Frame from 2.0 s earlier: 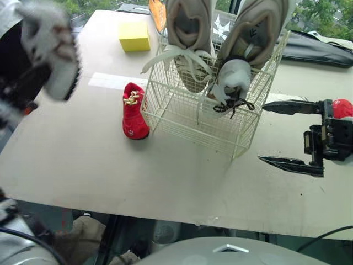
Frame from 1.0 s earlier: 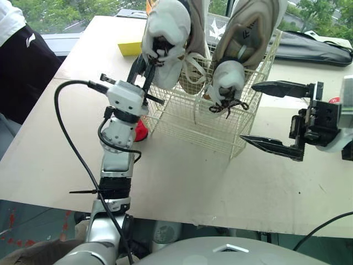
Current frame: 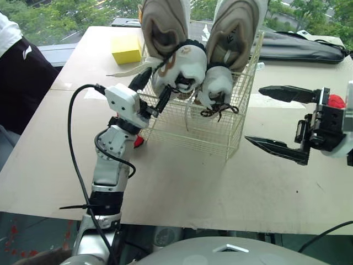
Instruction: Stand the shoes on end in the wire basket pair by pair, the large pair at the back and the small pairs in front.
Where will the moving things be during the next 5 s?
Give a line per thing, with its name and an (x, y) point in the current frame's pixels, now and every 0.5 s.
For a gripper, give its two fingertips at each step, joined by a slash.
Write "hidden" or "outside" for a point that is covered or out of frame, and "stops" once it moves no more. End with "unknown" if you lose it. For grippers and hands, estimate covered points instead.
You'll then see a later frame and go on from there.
small white shoe: (179, 71) (185, 84) (187, 83) (187, 83) (185, 83) (184, 83) (185, 82) (184, 81) (184, 80) stops
small white shoe: (216, 91) (218, 91) (220, 91) (220, 90) (219, 90) (217, 89) (219, 89) (218, 88) (220, 86) (223, 84) (223, 84)
small red shoe: (341, 113) (341, 114) (341, 116) (342, 118) (341, 116) (340, 115) (343, 111) (318, 128) (279, 137) (242, 131) (228, 121)
large beige sneaker: (168, 43) (173, 43) (173, 42) (173, 42) (170, 41) (168, 40) (169, 40) (168, 39) (169, 37) (173, 34) (172, 34)
large beige sneaker: (232, 41) (234, 42) (236, 42) (236, 41) (234, 40) (232, 40) (233, 39) (232, 38) (234, 36) (239, 34) (238, 34)
left gripper: (151, 67)/(170, 86) (147, 88)/(169, 100) (180, 104)/(193, 127) (207, 107)/(216, 137) (217, 103)/(224, 133) (226, 99)/(232, 130) (227, 93)/(233, 122) (217, 82)/(216, 102) (216, 75)/(213, 90) (228, 75)/(227, 86) (223, 78)/(225, 87)
right gripper: (258, 90)/(244, 137) (257, 94)/(245, 140) (304, 107)/(278, 132) (338, 118)/(309, 130) (345, 122)/(326, 129) (352, 125)/(342, 129) (352, 124)/(349, 128) (347, 135)/(344, 140) (319, 131)/(315, 141) (278, 110)/(276, 128) (262, 87)/(262, 117)

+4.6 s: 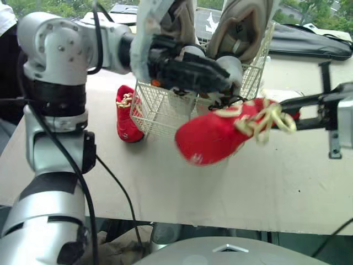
small white shoe: (187, 77) (185, 78) (183, 79) (182, 79) (181, 79) (181, 80) (183, 79) (184, 80) (189, 77) (195, 72) (199, 72)
small white shoe: (224, 83) (222, 84) (221, 84) (219, 84) (218, 85) (218, 85) (220, 84) (221, 86) (225, 80) (229, 72) (233, 71)
small red shoe: (234, 130) (226, 119) (217, 108) (222, 67) (232, 41) (246, 46) (236, 76) (224, 112) (229, 110) (237, 99) (246, 99)
white wire basket: (201, 91) (200, 91) (198, 91) (197, 91) (196, 91) (196, 91) (198, 91) (200, 92) (202, 86) (205, 77) (208, 77)
large beige sneaker: (174, 34) (172, 34) (170, 35) (168, 35) (165, 34) (165, 35) (167, 34) (170, 36) (170, 36) (170, 35) (174, 35)
large beige sneaker: (240, 33) (238, 34) (236, 35) (234, 34) (232, 34) (233, 35) (235, 34) (238, 36) (236, 33) (232, 29) (237, 29)
left gripper: (230, 75)/(229, 85) (222, 79)/(223, 88) (213, 84)/(218, 91) (216, 46)/(221, 50) (223, 12)/(230, 16) (205, 16)/(214, 26) (167, 107)/(176, 133) (154, 134)/(165, 164) (155, 132)/(166, 163) (158, 130)/(168, 161) (140, 124)/(147, 142)
right gripper: (270, 106)/(268, 126) (260, 82)/(260, 114) (250, 58)/(252, 103) (265, 21)/(255, 77) (260, 39)/(248, 61) (250, 47)/(240, 56) (249, 78)/(241, 95) (237, 108)/(233, 128) (240, 102)/(234, 131) (248, 87)/(238, 126) (265, 95)/(254, 134)

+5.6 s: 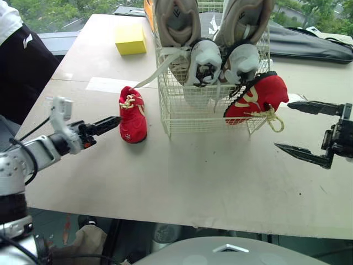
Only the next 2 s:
small red shoe: (133, 115) (131, 114) (138, 69) (159, 53) (200, 82)
left gripper: (120, 117)/(122, 119) (126, 114)/(130, 118) (126, 72)/(133, 77) (142, 57)/(151, 65) (181, 84)/(188, 99)
right gripper: (286, 105)/(274, 144) (260, 109)/(253, 161) (272, 103)/(261, 148) (283, 103)/(268, 143) (293, 111)/(274, 151)

